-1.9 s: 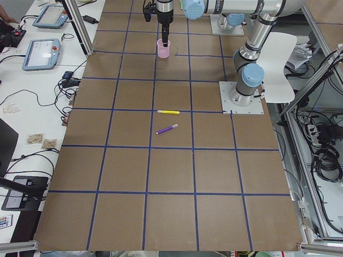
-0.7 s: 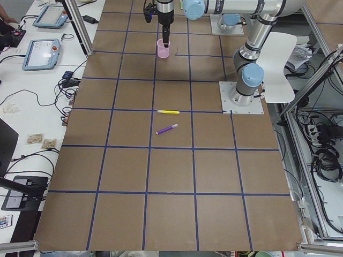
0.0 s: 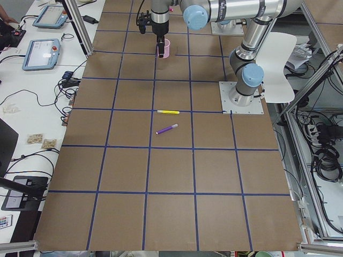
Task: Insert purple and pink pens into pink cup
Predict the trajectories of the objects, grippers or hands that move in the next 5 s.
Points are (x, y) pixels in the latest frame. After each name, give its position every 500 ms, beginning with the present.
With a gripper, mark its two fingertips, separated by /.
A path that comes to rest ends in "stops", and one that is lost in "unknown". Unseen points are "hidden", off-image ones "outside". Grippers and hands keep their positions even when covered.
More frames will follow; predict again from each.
purple pen: (167, 129) (167, 129) (167, 129) (167, 129) (167, 129) (167, 129) (166, 128) (165, 126) (163, 124) (158, 112) (153, 100)
pink pen: (166, 8) (166, 8) (166, 8) (166, 8) (166, 8) (167, 4) (168, 7) (167, 18) (166, 29) hidden hidden
left gripper: (161, 57)/(161, 53) (162, 86)/(161, 81) (163, 115)/(160, 110) (163, 131)/(160, 125) (162, 136)/(159, 130) (162, 138)/(158, 131) (161, 136)/(158, 130) (160, 134)/(157, 129) (158, 131)/(156, 126) (150, 117)/(149, 113) (145, 104)/(144, 101)
right gripper: outside outside (168, 11)/(171, 8) (169, 11)/(171, 8) (170, 10)/(171, 8) (172, 6)/(173, 5) (172, 9)/(174, 7) (171, 19)/(172, 17) (169, 29)/(171, 27) (167, 33)/(169, 32) (166, 36)/(168, 35)

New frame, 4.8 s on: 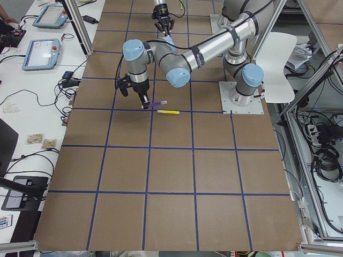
purple pen: (154, 104) (152, 94) (150, 81) (150, 64) (151, 47) (152, 40) (155, 40) (158, 40) (160, 42) (161, 44) (162, 46)
left gripper: (146, 108)/(145, 105) (144, 97)/(143, 94) (142, 84)/(142, 81) (143, 66)/(143, 63) (143, 48)/(143, 46) (146, 41)/(146, 38) (150, 40)/(150, 37) (153, 39)/(153, 36) (156, 40)/(154, 36) (159, 41)/(154, 36) (158, 42)/(153, 36)

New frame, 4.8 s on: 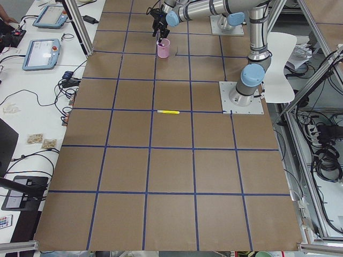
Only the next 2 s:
left gripper: (160, 41)/(154, 35) (155, 43)/(152, 37) (150, 44)/(150, 39) (151, 47)/(152, 43) (156, 51)/(156, 47)

